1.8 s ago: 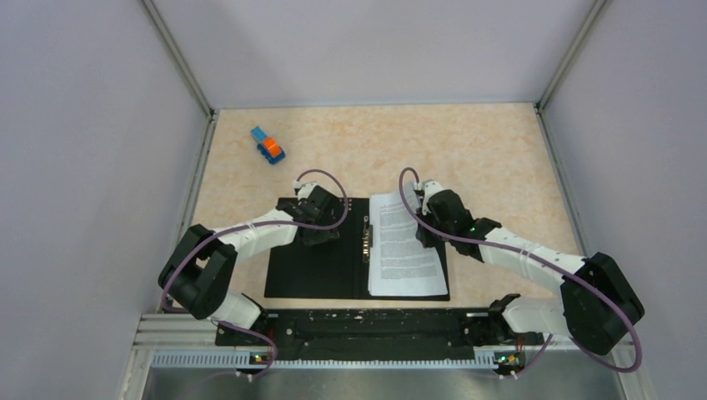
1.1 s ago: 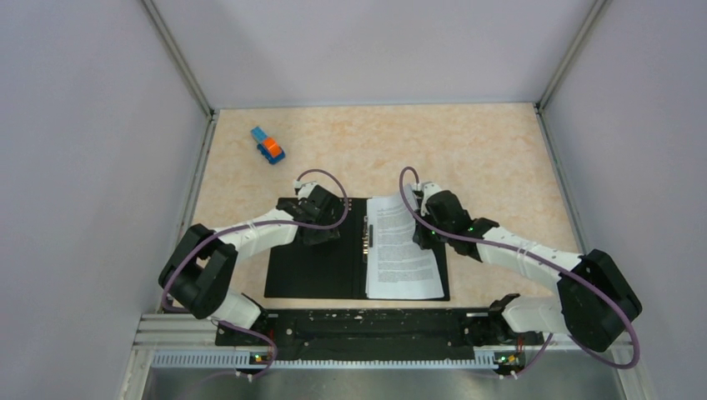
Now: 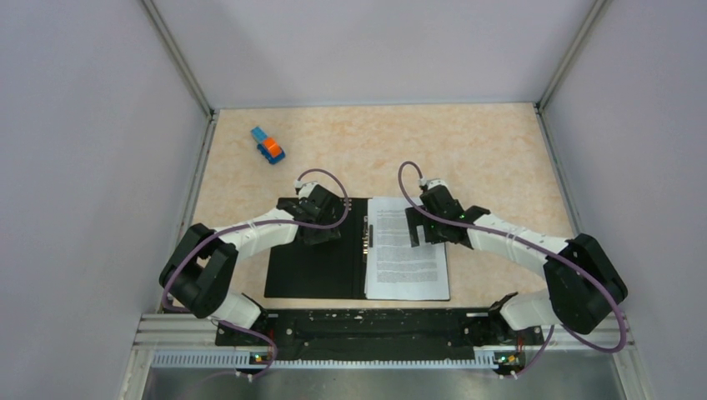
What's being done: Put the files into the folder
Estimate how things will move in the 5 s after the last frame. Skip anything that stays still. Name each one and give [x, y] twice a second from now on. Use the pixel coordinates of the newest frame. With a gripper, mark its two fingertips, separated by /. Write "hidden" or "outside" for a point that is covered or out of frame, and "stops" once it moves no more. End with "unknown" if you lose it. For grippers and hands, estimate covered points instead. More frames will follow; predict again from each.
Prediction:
teal folder with black interior: [357, 248] [357, 248] [357, 248] [357, 248] [357, 248] [359, 247] [374, 242] [384, 237] stops
white printed paper sheets: [405, 249] [405, 249] [405, 249] [405, 249] [405, 249] [408, 247] [422, 236] [432, 234] stops
robot's left gripper: [314, 241]/[334, 236] [314, 237]/[335, 233] [307, 229]/[328, 224] [303, 230]/[324, 225] [302, 232]/[323, 226] [302, 232]/[323, 227] [304, 233]/[324, 227] [306, 246]/[326, 239] stops
robot's right gripper: [414, 238]/[444, 232] [415, 223]/[437, 220] [374, 235]/[385, 233] [370, 232]/[378, 231] [369, 235]/[376, 234] [370, 236]/[372, 236] [391, 226]/[393, 226] [396, 224]/[399, 224] [394, 222]/[399, 221] [396, 226]/[401, 225] [397, 229]/[400, 228]

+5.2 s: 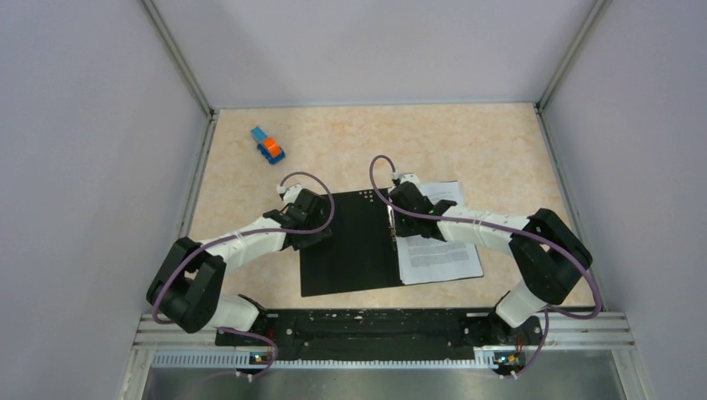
robot's left gripper: [307, 242]/[326, 233] [308, 240]/[326, 230] [308, 240]/[326, 230] [308, 240]/[326, 230] [308, 240]/[326, 230] [307, 241]/[325, 230] [295, 240]/[316, 233] [294, 250]/[315, 245] stops

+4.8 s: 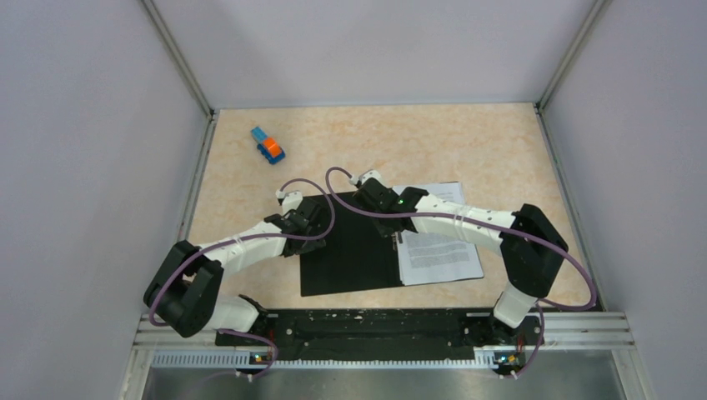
robot's right gripper: [387, 225]/[388, 224] [390, 229]/[391, 228] [393, 232]/[393, 232] [393, 237]/[393, 237] [394, 240]/[394, 240] [394, 241]/[394, 241] [393, 242]/[393, 242] [389, 241]/[389, 241] [390, 241]/[390, 241] [388, 241]/[389, 241] [385, 233]/[385, 233]

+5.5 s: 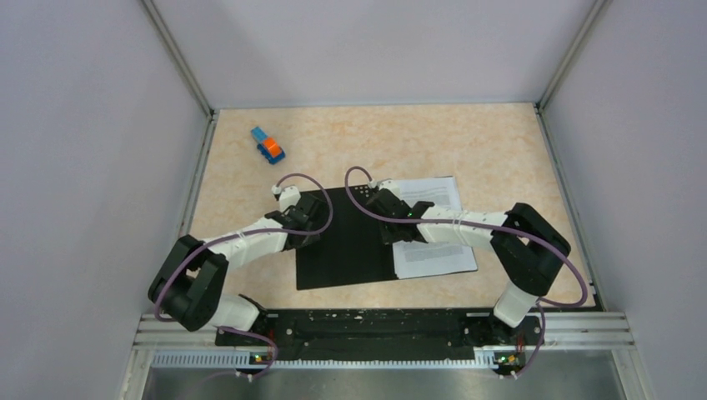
white printed paper sheets: [429, 228] [429, 228] [429, 228] [428, 227] [426, 225] [429, 222] [435, 214] [438, 212] [440, 219] [421, 225] [402, 230]
robot's left gripper: [296, 241]/[310, 236] [300, 229]/[323, 222] [296, 231]/[318, 223] [295, 236]/[317, 229] [295, 236]/[318, 229] [292, 236]/[316, 228] [288, 237]/[313, 226] [305, 236]/[326, 222] [313, 219]/[330, 208] [312, 205]/[329, 199] [327, 198]/[342, 197]
robot's right gripper: [386, 235]/[387, 235] [380, 230]/[388, 227] [385, 232]/[390, 230] [384, 228]/[389, 227] [383, 222]/[388, 221] [385, 219]/[385, 219] [394, 208]/[395, 208] [397, 204]/[398, 204] [400, 212]/[400, 212] [366, 228]/[367, 228] [344, 226]/[356, 226]

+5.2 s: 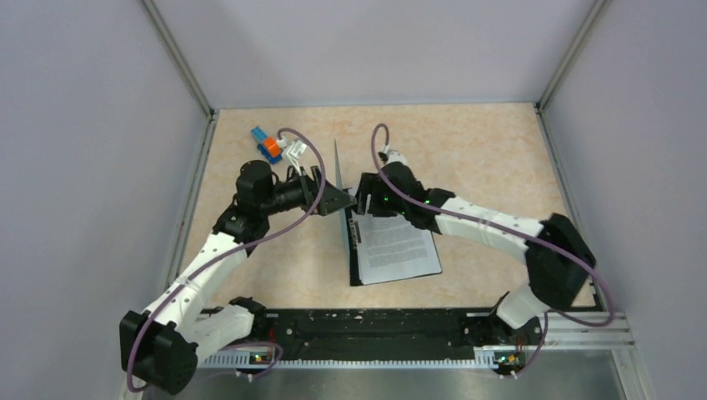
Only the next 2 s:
robot's left gripper: [342, 197]/[356, 199] [383, 199]/[399, 204] [395, 222]/[415, 224] [361, 204]/[388, 206] [314, 197]/[346, 195]
robot's right gripper: [352, 204]/[371, 205] [427, 167]/[460, 173] [432, 176]/[468, 181] [419, 188]/[454, 189] [406, 192]/[440, 190]

